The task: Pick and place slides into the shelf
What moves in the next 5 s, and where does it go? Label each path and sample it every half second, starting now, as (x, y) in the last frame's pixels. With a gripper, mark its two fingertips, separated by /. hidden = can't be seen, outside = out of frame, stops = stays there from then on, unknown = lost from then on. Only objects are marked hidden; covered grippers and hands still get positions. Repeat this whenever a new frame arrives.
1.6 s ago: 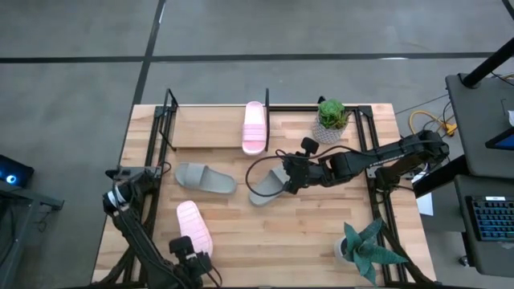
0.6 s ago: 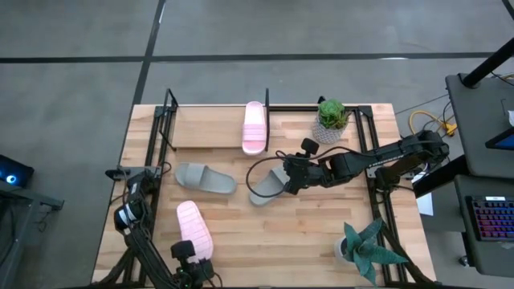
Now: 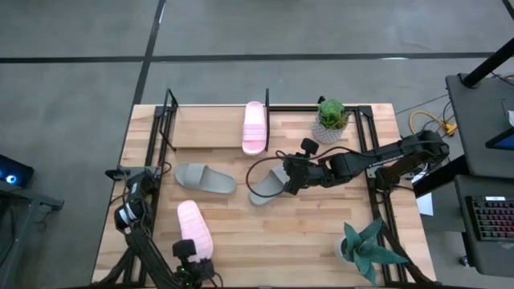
pink slide sandal: (195, 230) (195, 227) (196, 224) (207, 222) (227, 218) (235, 206) (239, 202) (239, 200) (239, 202) (240, 205) (242, 207)
robot's left gripper: (194, 251)/(197, 268) (195, 248)/(196, 258) (199, 249)/(200, 251) (206, 242)/(206, 242) (214, 231)/(214, 232) (215, 222)/(216, 223) (214, 219)/(215, 219) (211, 215)/(212, 215) (212, 216)/(212, 216) (213, 218)/(213, 219) (215, 224)/(216, 225)
robot's right gripper: (284, 162)/(285, 159) (284, 162)/(285, 159) (284, 162)/(285, 159) (284, 162)/(285, 159) (276, 166)/(277, 163) (273, 197)/(273, 194) (282, 218)/(282, 215) (269, 219)/(270, 217) (259, 208)/(259, 209) stops

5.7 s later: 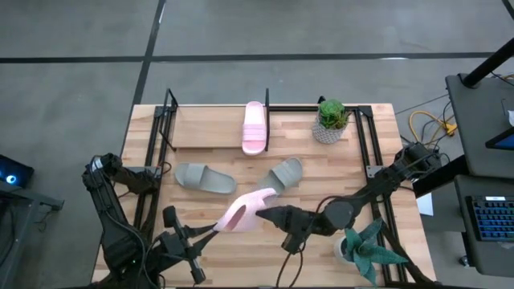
pink slide sandal: (245, 210) (253, 212) (266, 217) (284, 223) (286, 227) (288, 230) (289, 234) (289, 233) (280, 218) (264, 187) (246, 154)
robot's left gripper: (218, 225)/(218, 225) (220, 223)/(222, 228) (220, 222)/(224, 233) (230, 218)/(231, 225) (241, 235)/(239, 241) (255, 227)/(253, 235) (259, 236)/(256, 245) (260, 236)/(259, 239) (258, 231)/(258, 232) (241, 200)/(241, 200) (233, 169)/(234, 170)
robot's right gripper: (255, 212)/(256, 212) (256, 208)/(256, 208) (267, 197)/(267, 197) (275, 208)/(275, 208) (276, 211)/(276, 211) (278, 218)/(278, 218) (278, 218)/(278, 218) (278, 218)/(278, 218) (278, 215)/(276, 208) (281, 185)/(284, 169) (285, 183)/(287, 168)

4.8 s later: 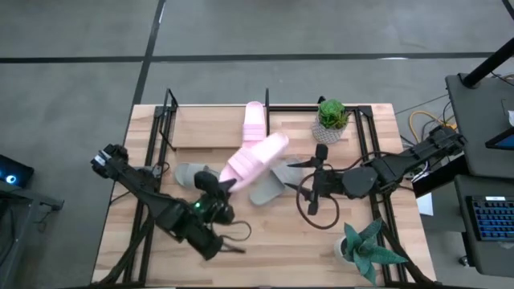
pink slide sandal: (254, 162) (236, 142) (222, 125) (225, 126) (229, 126) (229, 126) (231, 127) stops
robot's left gripper: (235, 180)/(236, 180) (224, 155)/(225, 156) (217, 144)/(217, 145) (218, 143)/(219, 143) (230, 141)/(230, 142) (230, 140)/(230, 140) (237, 147)/(239, 152) (238, 149)/(239, 160) (235, 150)/(236, 162) (244, 170)/(242, 183) (225, 183)/(224, 196)

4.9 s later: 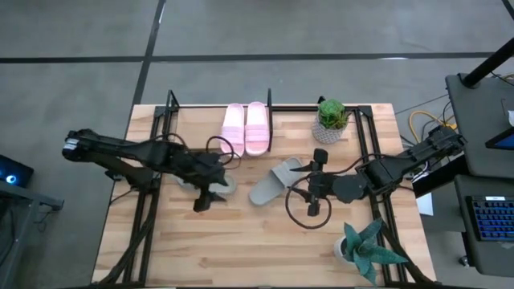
gray slide sandal: (276, 181) (276, 181) (276, 181) (276, 181) (277, 181) (277, 181) (279, 181) (282, 179) (283, 175) (278, 165) (273, 160)
robot's left gripper: (229, 185)/(227, 198) (217, 183)/(216, 196) (212, 185)/(212, 197) (210, 181)/(208, 194) (204, 172)/(204, 185) (204, 173)/(204, 186) (205, 174)/(204, 187) (216, 165)/(216, 177) (235, 170)/(233, 178) (246, 181)/(245, 186) (253, 183)/(251, 193)
robot's right gripper: (288, 186)/(290, 171) (286, 189)/(287, 175) (279, 186)/(282, 173) (269, 185)/(273, 173) (274, 184)/(278, 174) (282, 177)/(286, 169) (288, 174)/(288, 174) (288, 165)/(288, 165) (289, 160)/(289, 160) (288, 148)/(288, 148) (278, 143)/(278, 143)

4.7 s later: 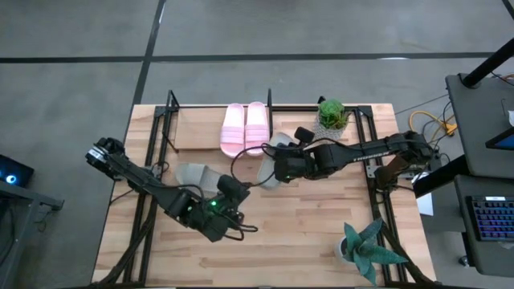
gray slide sandal: (275, 161) (271, 159) (270, 157) (270, 155) (267, 154) (266, 153) (262, 150) (257, 144) (231, 131) (208, 123) (204, 125)
robot's left gripper: (251, 184)/(249, 190) (253, 182)/(252, 193) (253, 181)/(252, 192) (255, 179)/(254, 190) (257, 169)/(256, 180) (257, 169)/(257, 178) (258, 172)/(258, 174) (252, 167)/(252, 168) (233, 156)/(233, 157) (208, 140)/(208, 142) (206, 138)/(206, 140)
robot's right gripper: (283, 147)/(283, 147) (276, 141)/(276, 141) (278, 140)/(278, 140) (278, 140)/(278, 140) (275, 140)/(275, 140) (274, 139)/(274, 139) (273, 140)/(273, 140) (278, 135)/(282, 129) (286, 143)/(291, 134) (287, 151)/(291, 144) (287, 154)/(291, 147)

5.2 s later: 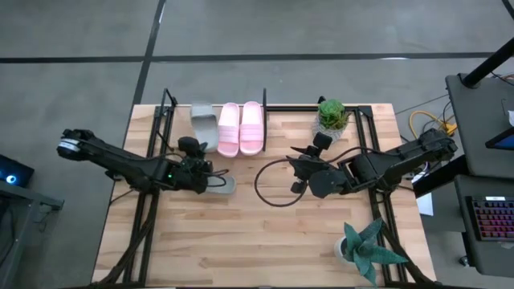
robot's left gripper: (207, 143)/(207, 144) (203, 140)/(203, 141) (205, 141)/(205, 142) (207, 141)/(206, 144) (215, 146)/(214, 155) (220, 144)/(221, 154) (207, 121)/(210, 130) (204, 114)/(207, 122) (199, 110)/(202, 119) (199, 113)/(199, 115) (204, 114)/(204, 114)

